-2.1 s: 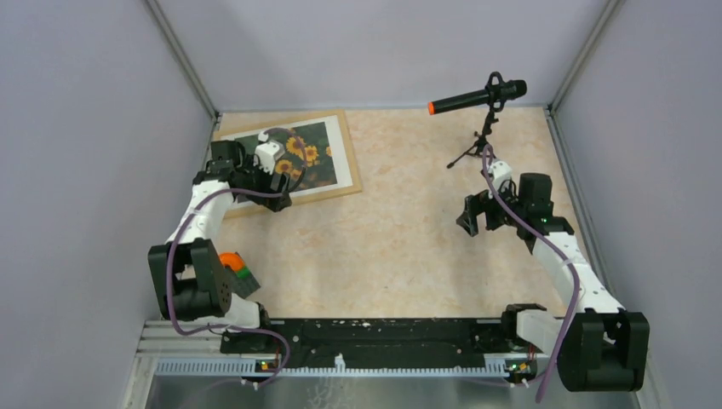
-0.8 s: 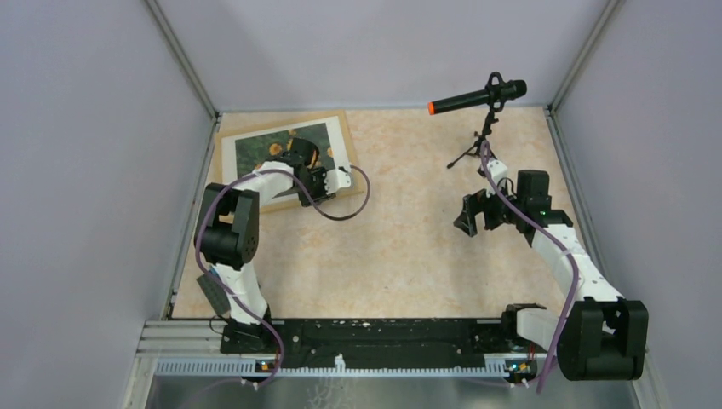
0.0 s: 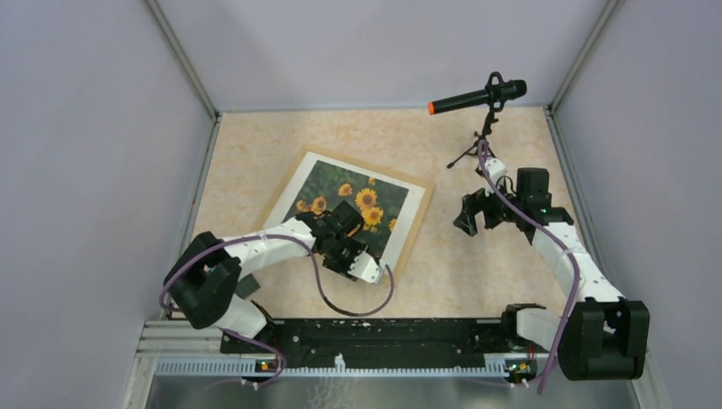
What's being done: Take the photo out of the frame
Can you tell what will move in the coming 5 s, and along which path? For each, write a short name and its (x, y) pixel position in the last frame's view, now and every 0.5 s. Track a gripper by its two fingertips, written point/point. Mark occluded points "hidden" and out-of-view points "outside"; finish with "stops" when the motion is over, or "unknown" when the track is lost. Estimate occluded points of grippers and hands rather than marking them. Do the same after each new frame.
wooden picture frame with sunflower photo: (349, 212) (349, 215) (349, 215) (349, 216) (360, 216) (342, 227) (342, 227) (355, 215) (352, 209) stops
robot's left gripper: (351, 255)/(344, 269) (308, 216)/(309, 238) (295, 244)/(295, 265) (296, 235)/(299, 253) (299, 205)/(306, 221) (300, 183)/(314, 195) (270, 225)/(289, 234) (290, 203)/(307, 209) (297, 182)/(312, 189) (334, 212)/(338, 237) (365, 247)/(367, 271)
robot's right gripper: (455, 222)/(478, 207) (431, 200)/(452, 183) (408, 195)/(426, 178) (409, 204)/(425, 188) (424, 233)/(439, 216) (404, 261)/(414, 239) (397, 227)/(413, 208) (398, 239)/(414, 223) (397, 239)/(413, 226) (423, 213)/(445, 207) (428, 228)/(455, 231)

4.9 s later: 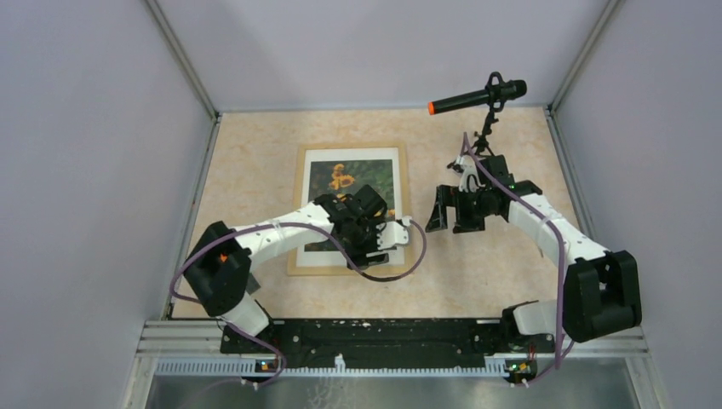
wooden picture frame with sunflower photo: (352, 209) (352, 209) (352, 209) (353, 209) (354, 210) (356, 208) (361, 199) (372, 189) (379, 173) (376, 155) (357, 178)
robot's left gripper: (362, 244)/(364, 268) (372, 259)/(374, 280) (373, 270)/(373, 273) (376, 271)/(376, 271) (378, 271)/(378, 271) (379, 264)/(379, 269) (352, 187)/(369, 210) (291, 159)/(318, 163) (263, 155)/(290, 153) (239, 147)/(266, 139) (229, 145)/(256, 137)
robot's right gripper: (428, 228)/(454, 230) (424, 223)/(450, 228) (420, 225)/(443, 230) (412, 230)/(431, 237) (404, 232)/(414, 245) (402, 230)/(404, 235) (405, 220)/(407, 222) (415, 200)/(417, 201) (420, 161)/(423, 160) (411, 139)/(413, 135) (394, 194)/(394, 189)

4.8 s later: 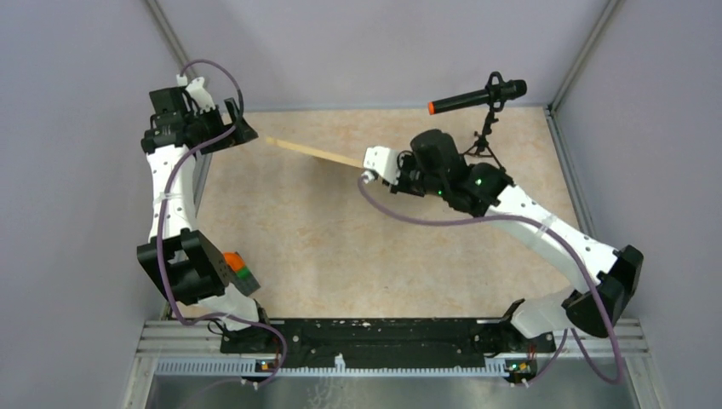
wooden picture frame with sunflower photo: (357, 164) (358, 196) (361, 208) (366, 217) stops
thin clear screwdriver: (536, 233) (536, 233) (536, 233) (536, 233) (536, 233) (536, 233) (536, 233) (528, 231) (499, 216) (430, 199) (377, 200)
robot's left gripper: (229, 143)/(256, 134) (228, 150)/(256, 143) (227, 161)/(256, 156) (229, 168)/(258, 164) (248, 171)/(273, 175) (293, 188)/(311, 206) (312, 182)/(328, 204) (312, 179)/(329, 200) (311, 170)/(333, 185) (337, 166)/(351, 173) (367, 202)/(375, 201)
robot's right gripper: (399, 175)/(400, 170) (399, 224)/(399, 220) (401, 241)/(401, 236) (409, 276)/(406, 249) (390, 252)/(393, 215) (462, 222)/(486, 200) (530, 225)/(555, 223) (532, 233)/(541, 232) (504, 221)/(505, 221) (423, 187)/(423, 186) (387, 204)/(387, 203)

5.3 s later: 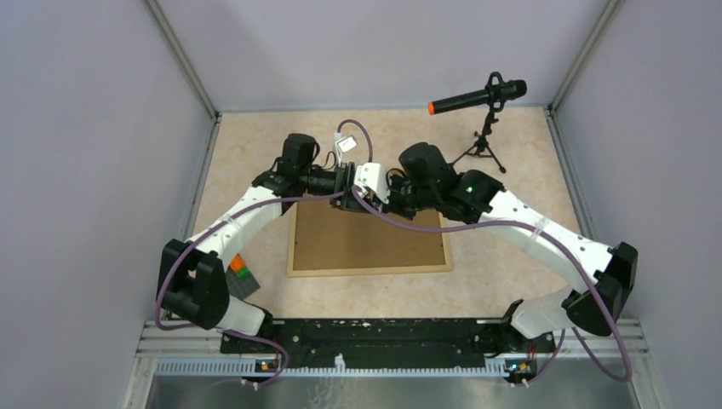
thin clear screwdriver: (371, 204) (374, 209) (374, 215) (372, 220) (370, 224) (369, 223) (369, 221) (370, 218) (372, 215) (372, 212) (382, 206)
robot's left gripper: (374, 210)/(378, 209) (370, 210)/(370, 209) (367, 214)/(367, 213) (345, 185)/(347, 195) (367, 213)/(364, 225) (375, 220)/(373, 227) (376, 222)/(375, 226) (374, 219)/(374, 220) (375, 217)/(376, 217) (369, 210)/(370, 210) (387, 216)/(388, 216)
robot's right gripper: (382, 205)/(382, 204) (389, 215)/(397, 187) (393, 220)/(396, 206) (390, 224)/(390, 223) (382, 233)/(382, 232) (380, 232)/(380, 232) (381, 231)/(381, 230) (383, 225)/(384, 225) (383, 225)/(383, 222) (423, 207)/(441, 197) (447, 214)/(464, 217)

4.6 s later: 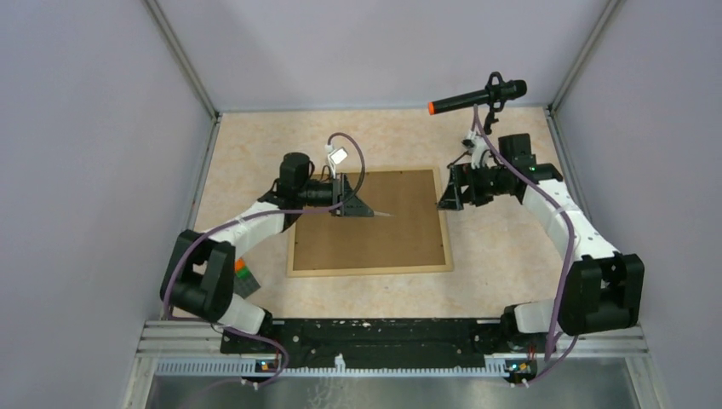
thin clear screwdriver: (371, 212) (386, 204) (398, 200) (406, 200) (409, 200) stops
robot's left gripper: (373, 213)/(374, 213) (391, 211)/(393, 211) (402, 201)/(404, 200) (410, 200)/(412, 200) (413, 200)/(414, 200) (415, 201)/(416, 200) (419, 202)/(421, 202) (418, 202)/(420, 202) stops
robot's right gripper: (438, 206)/(458, 201) (446, 213)/(461, 216) (443, 205)/(453, 208) (442, 201)/(448, 204) (439, 202)/(442, 203) stops

